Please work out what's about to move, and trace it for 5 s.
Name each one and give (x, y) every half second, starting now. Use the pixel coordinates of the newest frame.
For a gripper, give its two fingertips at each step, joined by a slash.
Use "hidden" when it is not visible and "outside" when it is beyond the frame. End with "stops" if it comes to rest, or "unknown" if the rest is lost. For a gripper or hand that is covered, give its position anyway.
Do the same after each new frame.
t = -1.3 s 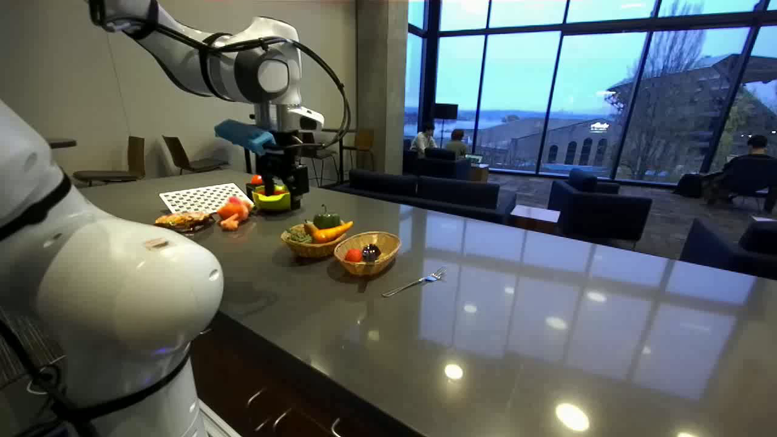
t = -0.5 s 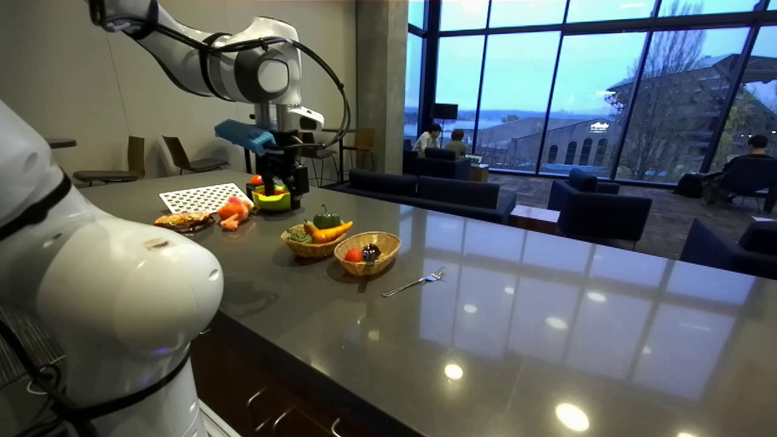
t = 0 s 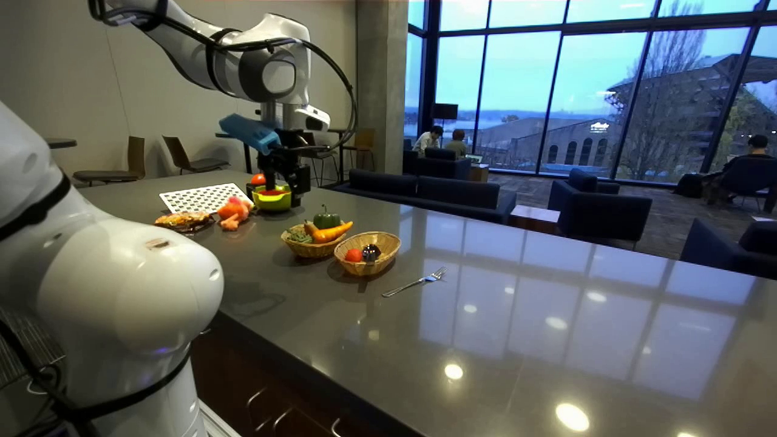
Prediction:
gripper: (295, 207)/(272, 192) (304, 202)/(282, 183) (316, 209)/(296, 188) (340, 229)/(319, 205) (351, 241)/(323, 217) (368, 247)/(339, 224) (390, 248)/(359, 227) (391, 247)/(361, 228) (388, 248)/(358, 228) (391, 245)/(359, 229) (383, 250)/(352, 229)

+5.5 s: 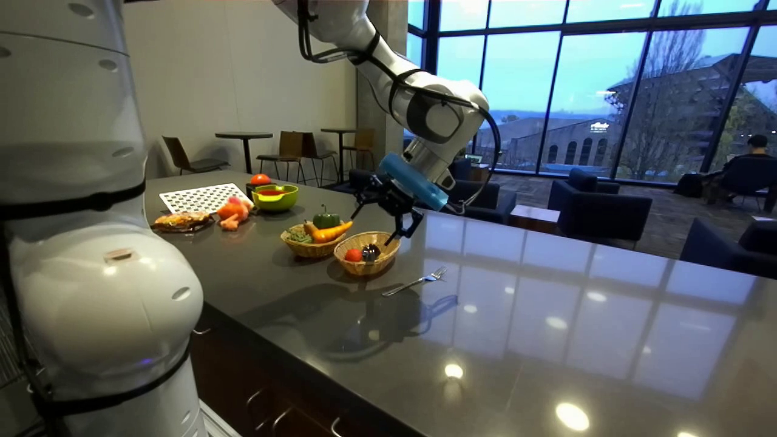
gripper: (385, 244)/(354, 221) (387, 253)/(360, 225) (388, 255)/(363, 228) (388, 261)/(365, 236) (386, 272)/(364, 247) (380, 269)/(359, 245) (382, 271)/(360, 246) (377, 274)/(358, 250) (367, 266)/(359, 257) (363, 259)/(362, 258) (365, 257)/(364, 256)

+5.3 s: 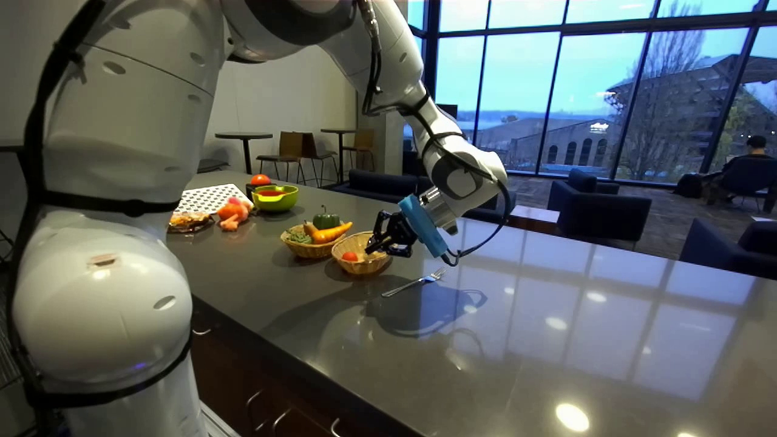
black ladle: (373, 245) (373, 244) (374, 248) (370, 251) (364, 250) (360, 249) (363, 249) (365, 249) (360, 248) (352, 246) (343, 244)
small red tomato: (350, 259) (350, 258) (350, 257) (352, 257) (348, 257) (345, 257) (346, 257) (346, 257) (347, 257) (354, 254) (363, 250)
gripper: (368, 252)/(367, 251) (365, 246)/(364, 245) (365, 252)/(364, 251) (361, 255)/(361, 254) (356, 253)/(355, 252) (349, 250)/(349, 249) (351, 249)/(350, 248) (355, 250)/(354, 249) (349, 246)/(348, 245) (341, 247)/(340, 246) (328, 242)/(327, 241)

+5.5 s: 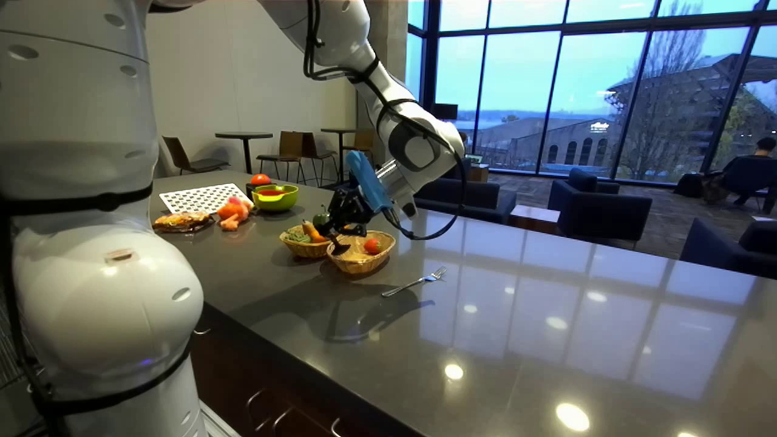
black ladle: (335, 242) (345, 243) (357, 245) (356, 244) (356, 238) (355, 232) (351, 234) (347, 239) (355, 235) (367, 229) (364, 229)
gripper: (321, 235)/(320, 234) (330, 236)/(330, 235) (342, 239)/(342, 238) (339, 235)/(339, 234) (340, 222)/(340, 221) (340, 221)/(339, 220) (335, 220)/(335, 218) (330, 224)/(330, 222) (339, 220)/(339, 219) (351, 217)/(351, 216) (349, 217)/(350, 215)

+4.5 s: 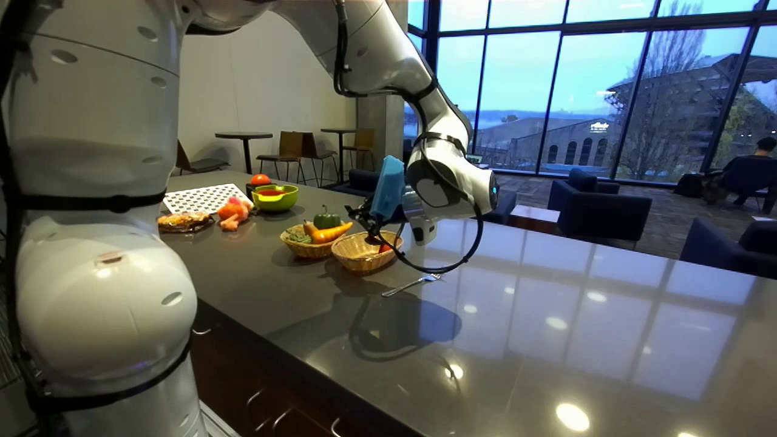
black ladle: (367, 229) (364, 229) (360, 232) (363, 233) (371, 232) (368, 229) (368, 230) (372, 232) (377, 236) (383, 240) (390, 244)
oval wicker basket: (367, 251) (367, 251) (367, 251) (368, 251) (371, 251) (371, 251) (371, 251) (371, 251) (373, 251) (378, 252) (386, 253)
gripper: (350, 217)/(351, 216) (350, 217)/(350, 215) (342, 218)/(342, 217) (347, 219)/(347, 218) (359, 218)/(360, 217) (356, 214)/(357, 213) (353, 212)/(354, 211) (359, 216)/(360, 215) (365, 221)/(366, 221) (376, 228)/(377, 227) (379, 230)/(379, 229)

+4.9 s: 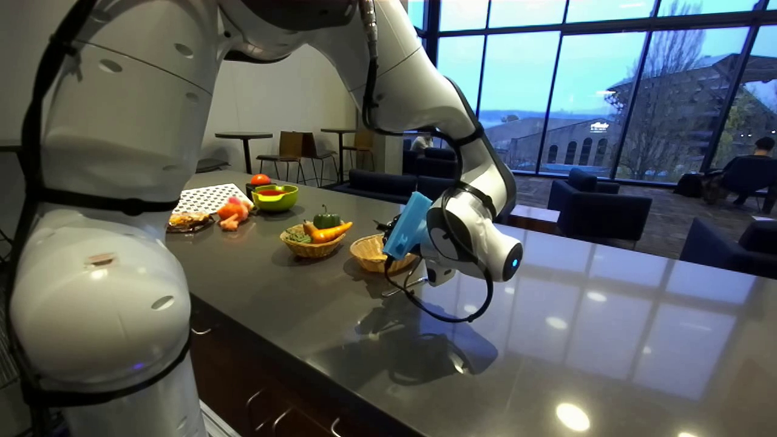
black ladle: (388, 242) (393, 250) (395, 252) (394, 250) (392, 247) (389, 245) (381, 244) (374, 242) (365, 242) (359, 241) (357, 238)
small red tomato: hidden hidden (401, 251) (399, 251) (395, 250) (390, 250) (381, 249) (372, 247) (363, 246) stops
oval wicker basket: (385, 252) (390, 253) (392, 254) (392, 253) (391, 253) (388, 252) (380, 251) (372, 250) (366, 248) stops
gripper: (379, 230)/(379, 229) (379, 242)/(380, 241) (380, 250)/(380, 249) (381, 250)/(380, 249) (377, 247)/(376, 246) (371, 244)/(371, 243) (357, 241)/(356, 241) (351, 241)/(350, 240) (347, 240)/(346, 239) (338, 239)/(337, 238) (337, 238)/(337, 237)

